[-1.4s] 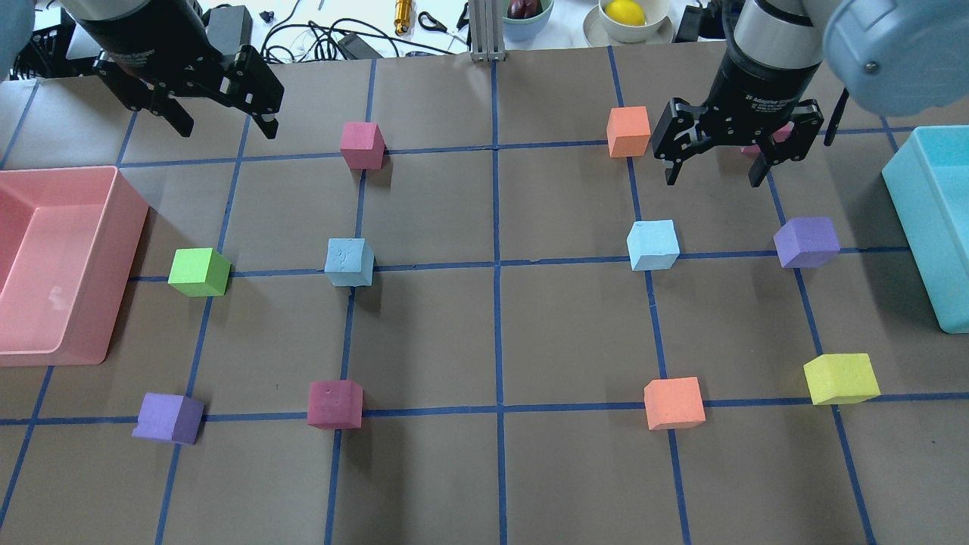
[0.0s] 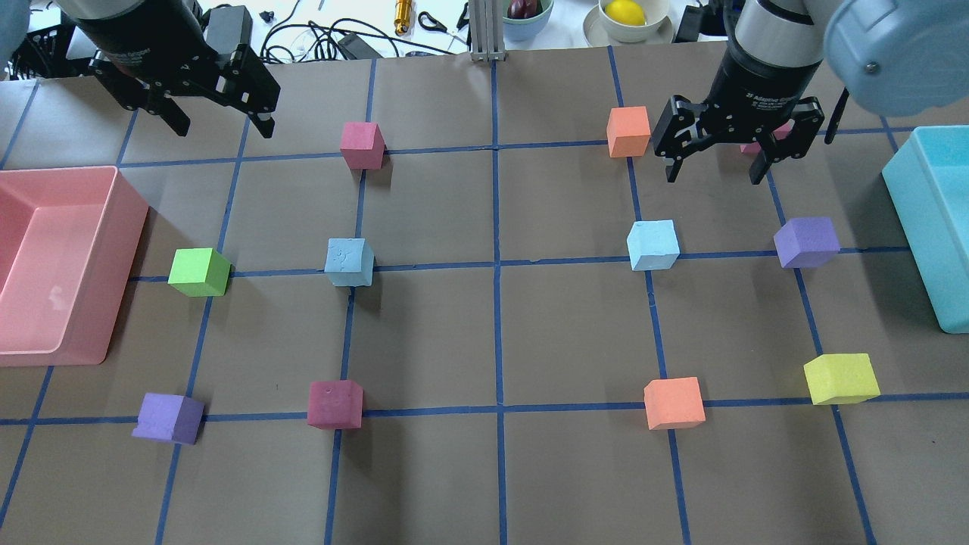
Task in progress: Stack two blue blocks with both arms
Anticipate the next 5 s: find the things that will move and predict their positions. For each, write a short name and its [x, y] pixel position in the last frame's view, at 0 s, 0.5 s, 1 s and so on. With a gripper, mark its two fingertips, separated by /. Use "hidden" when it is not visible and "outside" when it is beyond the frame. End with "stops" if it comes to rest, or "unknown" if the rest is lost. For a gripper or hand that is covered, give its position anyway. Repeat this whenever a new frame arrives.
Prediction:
light blue block: [653, 245] [653, 245] [653, 245] [653, 245] [653, 245] [653, 245] [653, 245] [629, 245] [538, 305] [516, 345] [509, 354]
robot's left gripper: [191, 131]/[268, 132] [190, 131]/[267, 132] [198, 136]/[275, 136] [232, 184]/[304, 182] [282, 229]/[344, 229] [310, 257]/[364, 261] [321, 264]/[372, 268] [324, 264]/[372, 267] [330, 267]/[369, 267] [334, 261]/[362, 261] [331, 249]/[360, 249]
robot's right gripper: [673, 176]/[750, 178] [674, 178]/[751, 180] [662, 187]/[733, 190] [644, 208]/[705, 210] [634, 231]/[691, 231] [630, 241]/[682, 241] [637, 246]/[671, 246] [612, 243]/[647, 246] [516, 300]/[552, 304] [497, 348]/[533, 349] [487, 359]/[521, 359]

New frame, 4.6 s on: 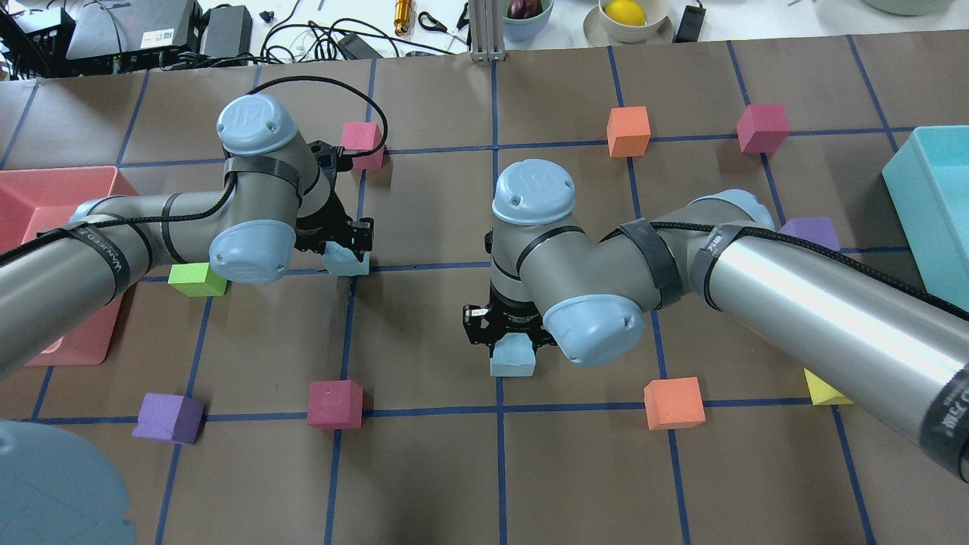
light blue block: [347, 253] [351, 256] [355, 258] [371, 269] [421, 299] [471, 329] [493, 342] stops
robot's left gripper: [333, 258]/[361, 258] [330, 247]/[359, 247] [326, 255]/[357, 254] [354, 270]/[385, 268] [423, 307]/[456, 304] [468, 342]/[502, 339] [476, 346]/[509, 343] [480, 352]/[515, 349] [464, 310]/[527, 309] [304, 185]/[375, 178] [160, 174]/[238, 164]
robot's right gripper: [496, 352]/[532, 353] [484, 358]/[518, 359] [478, 348]/[529, 349] [509, 283]/[573, 285] [578, 219]/[647, 217] [665, 187]/[739, 188] [680, 167]/[758, 170] [680, 175]/[759, 180] [701, 181]/[784, 182] stops

